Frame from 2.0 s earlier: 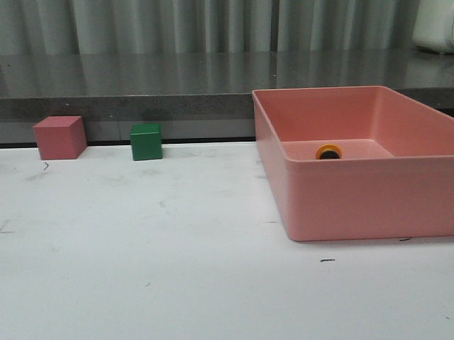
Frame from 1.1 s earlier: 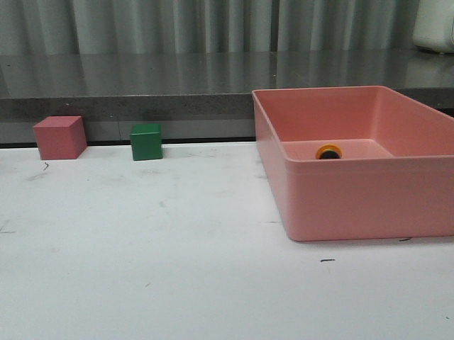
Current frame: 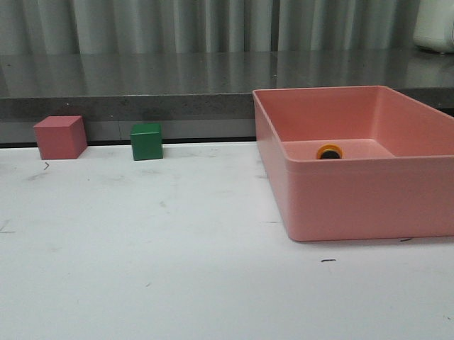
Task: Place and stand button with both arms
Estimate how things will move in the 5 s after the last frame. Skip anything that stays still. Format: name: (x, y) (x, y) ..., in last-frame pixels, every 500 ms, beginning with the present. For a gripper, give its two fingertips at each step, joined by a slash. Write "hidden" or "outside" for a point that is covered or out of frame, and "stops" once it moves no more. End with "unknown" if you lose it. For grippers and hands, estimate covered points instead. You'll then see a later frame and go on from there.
robot's right gripper: outside outside outside outside outside outside (391, 67)/(449, 70) (342, 102)/(393, 103) (316, 133)/(363, 135) (307, 150)/(349, 152) (311, 172)/(348, 173)

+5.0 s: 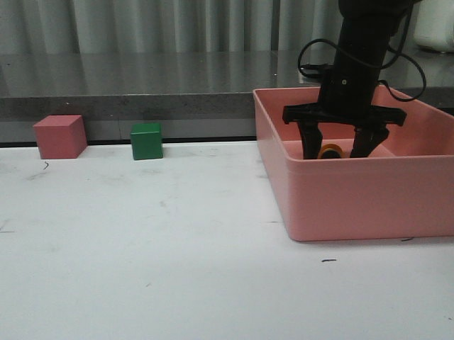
yellow-capped push button: (332, 165) (334, 165) (348, 105) (360, 64) (371, 25) (337, 31) (221, 81) (143, 143) (136, 180) (148, 188) (146, 194)
robot's right gripper: (311, 170)/(348, 171) (318, 177)/(343, 178) (326, 114)/(353, 115) (342, 70)/(375, 72) (336, 35)/(371, 38) (294, 44)/(330, 45) (194, 78)/(234, 82) (123, 161)/(161, 157) (121, 191)/(154, 189) (131, 197)/(162, 197) (127, 210)/(163, 210)

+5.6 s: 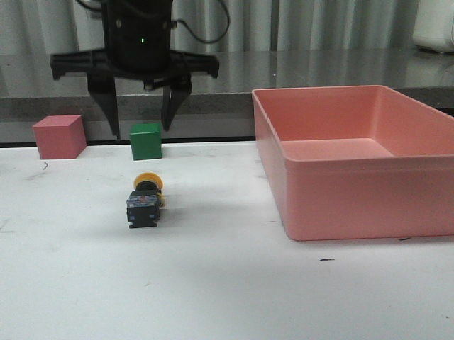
robot's left gripper: outside outside outside outside outside outside outside outside (29, 8)/(78, 6) (97, 99)/(146, 95) (119, 151)/(166, 150)
robot's right gripper: (120, 133)/(160, 132) (162, 4)/(206, 6) outside outside stops

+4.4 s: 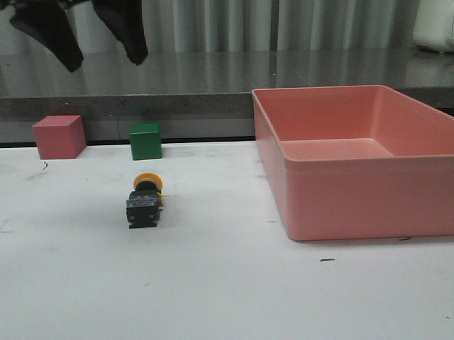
yellow-capped push button: (145, 200) (145, 200) (145, 200) (145, 200) (145, 200) (137, 180) (130, 160) (77, 131) (63, 134) (49, 137) (43, 144)
robot's left gripper: (81, 73)/(131, 68) (117, 140)/(165, 139) (121, 179)/(168, 178) (130, 195)/(174, 193) (132, 197)/(175, 195) (142, 197)/(169, 196) (136, 161)/(162, 161) (62, 105)/(88, 102) outside/(13, 78) outside/(20, 85) (51, 149)/(78, 149)

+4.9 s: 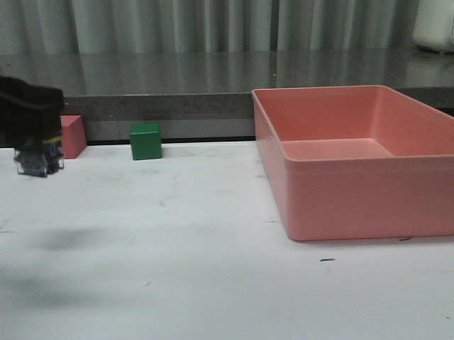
yellow-capped push button: (38, 139) (62, 165) (84, 191) (85, 194) (85, 197) stops
robot's left gripper: (41, 123)/(69, 122) (80, 183)/(105, 184) (96, 182)/(120, 182) (97, 184)/(122, 186) (81, 195)/(123, 198) (51, 159)/(99, 160) (5, 112)/(57, 107) outside outside stops

